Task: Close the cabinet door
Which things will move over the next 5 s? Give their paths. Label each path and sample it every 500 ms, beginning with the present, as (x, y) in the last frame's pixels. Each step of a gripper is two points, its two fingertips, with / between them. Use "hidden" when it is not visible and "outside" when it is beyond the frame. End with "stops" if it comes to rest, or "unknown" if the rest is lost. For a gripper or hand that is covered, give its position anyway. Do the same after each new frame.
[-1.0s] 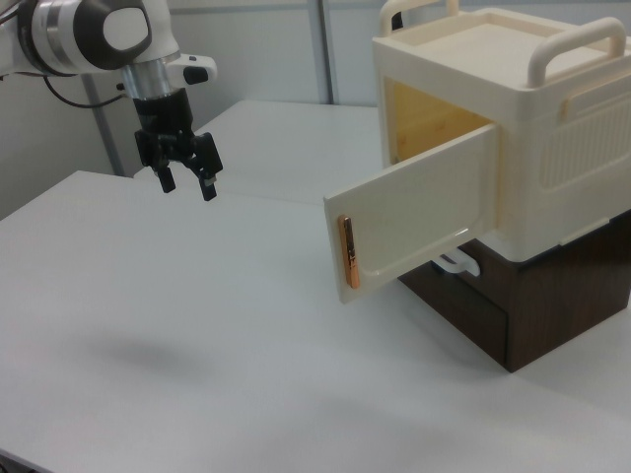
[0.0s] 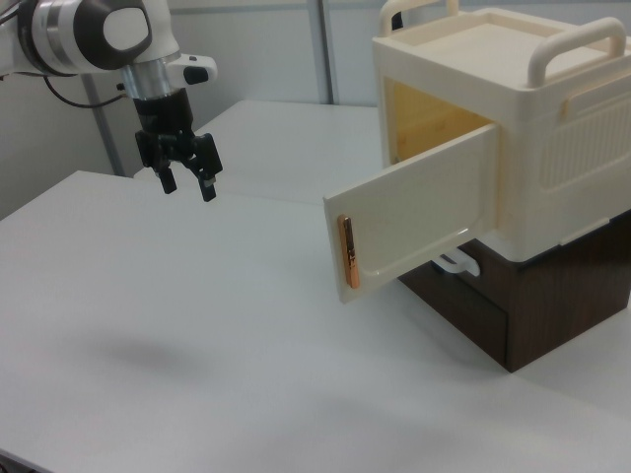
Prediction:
cream cabinet door with copper handle: (414, 211) (414, 211) (414, 211) (414, 211) (414, 211) (414, 211) (414, 211) (414, 211) (414, 210) (411, 191) (407, 173)
gripper: (209, 199)/(173, 193) (199, 204)/(189, 202) (209, 184)/(209, 184) (244, 151)/(243, 151) (283, 135)/(283, 135) (333, 140)/(333, 140) (369, 165)/(369, 165) (376, 180)/(375, 179) (378, 200)/(377, 199) (363, 186)/(363, 186) (380, 153)/(379, 152)

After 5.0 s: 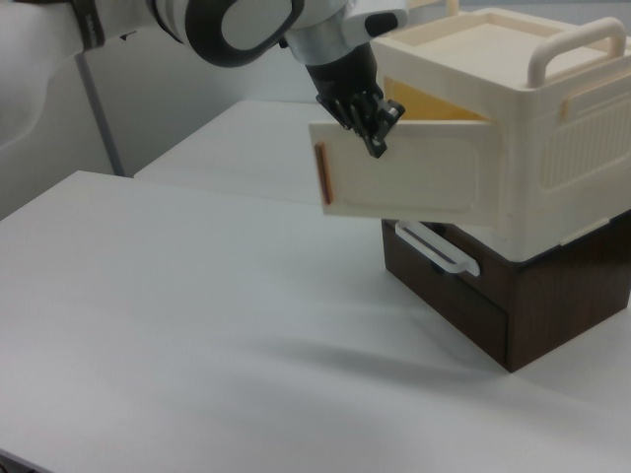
cream cabinet door with copper handle: (407, 171) (418, 161) (428, 154) (437, 150) stops
gripper: (380, 153)/(380, 153) (401, 138)/(401, 138) (423, 122)/(423, 122) (431, 111)/(430, 110) (437, 115)/(437, 115) (438, 115)/(438, 114) (386, 145)/(385, 145) (273, 174)/(272, 174) (216, 177)/(201, 176) (219, 182)/(176, 181) (215, 182)/(173, 179)

